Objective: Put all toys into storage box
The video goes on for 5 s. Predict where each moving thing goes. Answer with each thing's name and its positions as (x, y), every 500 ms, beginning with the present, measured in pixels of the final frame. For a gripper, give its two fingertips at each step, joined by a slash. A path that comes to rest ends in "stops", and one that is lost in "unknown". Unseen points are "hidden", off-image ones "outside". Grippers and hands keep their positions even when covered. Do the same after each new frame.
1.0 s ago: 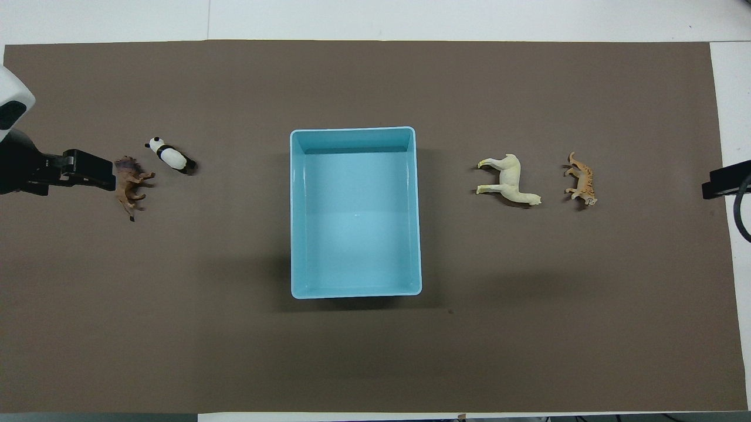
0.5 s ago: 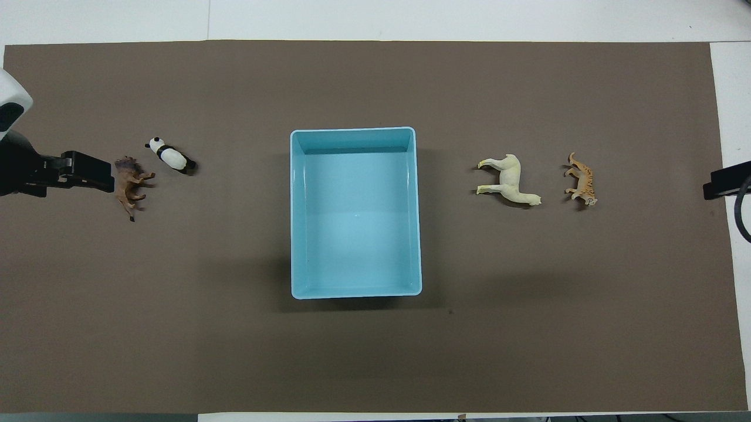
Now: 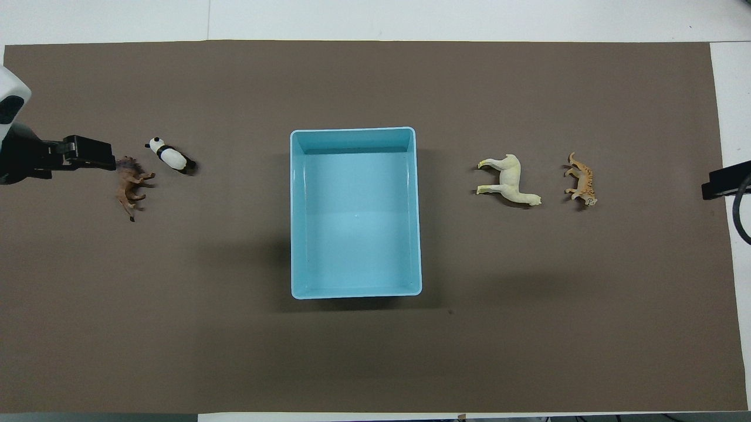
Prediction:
toy panda: (171, 156) (171, 156) (171, 156) (171, 156) (169, 162) (176, 139) (285, 178) (340, 235) (340, 260) hidden hidden
cream toy horse: (508, 181) (508, 181) (508, 181) (508, 181) (508, 181) (508, 181) (507, 180) (504, 166) (441, 164) (338, 202) (336, 210)
robot's left gripper: (107, 161)/(47, 170) (153, 143)/(109, 162) (162, 151)/(130, 178) (172, 147)/(145, 176) (172, 149)/(158, 168) (176, 126)/(164, 141) (314, 168)/(300, 183) (336, 193)/(304, 221) (175, 159)/(130, 182) (122, 151)/(80, 163) (131, 156)/(94, 174)
robot's right gripper: outside/(709, 191) (695, 181)/(632, 183) (577, 166)/(528, 168) (538, 166)/(496, 170) (527, 165)/(486, 170) (526, 167)/(486, 173) (513, 168)/(493, 171) (519, 159)/(498, 162) (467, 147)/(439, 146) (341, 200)/(316, 200) (364, 204)/(319, 202)

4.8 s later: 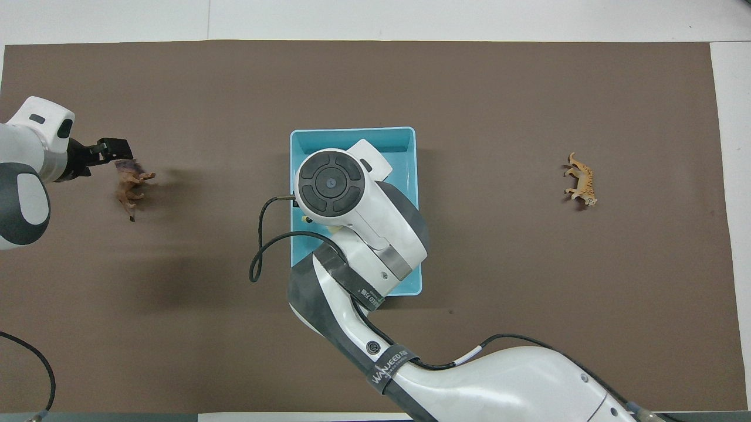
brown toy lion: (131, 186) (131, 186) (131, 186) (149, 170) (256, 185) (323, 214) (330, 229) stops
cream toy horse: (332, 211) (342, 208) (351, 205) stops
orange toy tiger: (582, 181) hidden hidden (582, 181) (582, 181) (581, 181) (580, 181) hidden (389, 180) (366, 212) (375, 240)
robot's left gripper: (126, 153)/(87, 170) (137, 158)/(103, 179) (135, 162)/(113, 175) (132, 145)/(115, 157) (286, 155)/(271, 170) (328, 177)/(302, 202) (216, 168)/(169, 197) (130, 205)/(70, 217) (102, 186)/(39, 194) (106, 186)/(44, 191) (110, 196)/(50, 200)
robot's right gripper: (354, 202)/(323, 201) (397, 181)/(348, 175) (557, 129)/(508, 123) (597, 162)/(555, 160) (599, 171)/(558, 170) (593, 172)/(554, 171) (582, 171)/(558, 171) (518, 139)/(489, 138) (375, 179)/(346, 176) (391, 181)/(344, 171) (518, 112)/(465, 106)

